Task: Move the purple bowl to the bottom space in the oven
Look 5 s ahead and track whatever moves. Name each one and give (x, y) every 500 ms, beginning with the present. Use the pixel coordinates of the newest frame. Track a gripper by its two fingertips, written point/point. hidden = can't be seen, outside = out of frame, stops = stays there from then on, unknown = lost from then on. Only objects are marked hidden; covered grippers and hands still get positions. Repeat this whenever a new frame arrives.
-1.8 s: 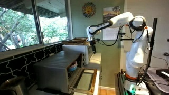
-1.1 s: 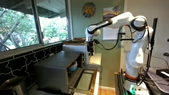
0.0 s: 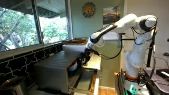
gripper: (85, 64)/(80, 63) (84, 64)/(79, 62) (81, 63)/(77, 61) (80, 64)/(76, 62) (80, 65)/(75, 62) (80, 65)/(75, 63) (78, 64)/(75, 62) (76, 62)/(76, 62) (76, 62)/(76, 62) stops

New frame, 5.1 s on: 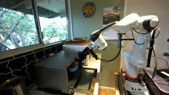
gripper: (76, 61)/(76, 61) (77, 61)/(77, 61) (77, 60)/(77, 60) (77, 58)/(77, 58) (78, 57)/(77, 56) (81, 62)/(77, 58) (84, 63)/(78, 60) (84, 61)/(78, 59) (83, 61)/(77, 60) (83, 63)/(76, 62) (82, 62)/(76, 62)

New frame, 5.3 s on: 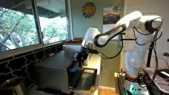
purple bowl: (73, 65) (73, 66) (73, 66) (73, 65) (74, 65) (76, 64) (81, 64) (87, 65) (87, 66) (83, 67) (85, 69)
gripper: (82, 62)/(76, 63) (80, 63)/(76, 64) (77, 62)/(77, 62) (77, 62)/(77, 62) (77, 61)/(77, 61) (79, 61)/(79, 61) (84, 60)/(83, 60) (88, 60)/(88, 60) (90, 64)/(90, 64) (86, 65)/(86, 65) (86, 66)/(86, 66)

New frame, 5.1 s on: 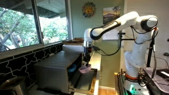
purple bowl: (85, 69) (85, 70) (83, 72) (79, 72) (77, 72) (76, 72) stops
gripper: (87, 66)/(87, 66) (88, 67)/(88, 67) (86, 69)/(86, 69) (83, 69)/(83, 69) (82, 69)/(81, 69) (80, 69)/(80, 69) (80, 69)/(78, 69) (83, 69)/(77, 69) (84, 69)/(77, 69) (89, 69)/(83, 70) (89, 69)/(84, 70)

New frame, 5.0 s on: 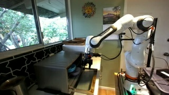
gripper: (89, 69)/(84, 70) (85, 70)/(82, 71) (81, 71)/(81, 71) (79, 70)/(79, 70) (82, 71)/(80, 71) (85, 69)/(81, 69) (87, 68)/(83, 68) (94, 67)/(90, 67) (95, 67)/(92, 66) (95, 68)/(93, 66) (95, 70)/(92, 68)

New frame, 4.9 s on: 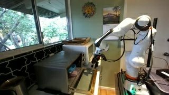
glass oven door: (85, 80) (85, 80) (85, 79) (84, 76) (82, 74) (79, 72) (77, 72) (76, 71) stops
gripper: (95, 70)/(92, 67) (95, 70)/(93, 68) (95, 70)/(93, 67) (94, 67)/(92, 61) (91, 63)/(90, 56) (87, 59)/(86, 52) (84, 57)/(83, 50) (82, 56)/(81, 49) (84, 57)/(83, 51) (91, 55)/(89, 51) (100, 50)/(98, 48)

